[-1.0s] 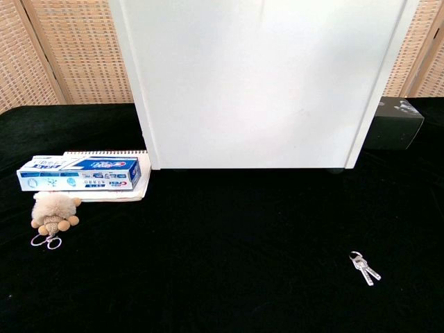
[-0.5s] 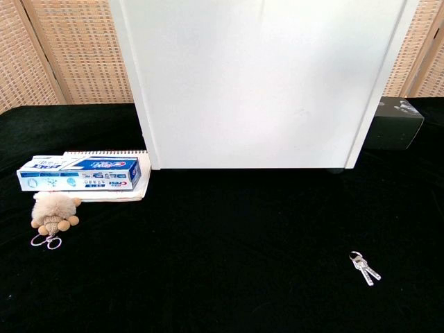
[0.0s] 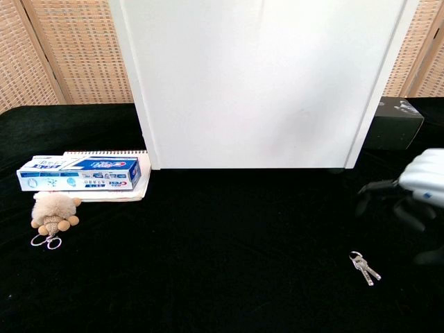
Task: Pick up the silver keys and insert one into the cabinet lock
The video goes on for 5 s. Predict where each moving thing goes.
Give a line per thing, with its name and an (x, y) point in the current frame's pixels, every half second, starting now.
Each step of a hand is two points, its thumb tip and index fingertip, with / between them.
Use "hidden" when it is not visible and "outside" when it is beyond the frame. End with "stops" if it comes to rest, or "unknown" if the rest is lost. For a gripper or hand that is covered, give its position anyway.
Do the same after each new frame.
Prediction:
silver keys on a ring: (364, 268) (364, 268) (364, 268) (364, 268) (361, 267) (357, 266) (354, 262) (335, 226) (310, 153) (279, 61) (264, 8)
five-fingered robot hand: (417, 259)/(359, 212) (373, 271)/(330, 248) (370, 257)/(334, 242) (366, 257)/(338, 247) (361, 259)/(343, 253) (353, 254)/(345, 252) (350, 249)/(344, 247) (338, 217)/(332, 214) (315, 137)/(308, 134) (297, 74)/(291, 70) outside

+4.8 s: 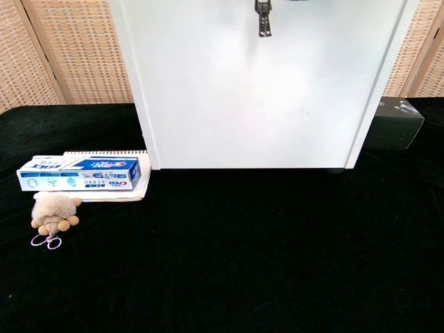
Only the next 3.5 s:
silver keys on a ring: (264, 12) (264, 2) (267, 1) (269, 0) (269, 5) (269, 13) (265, 14) (265, 14)

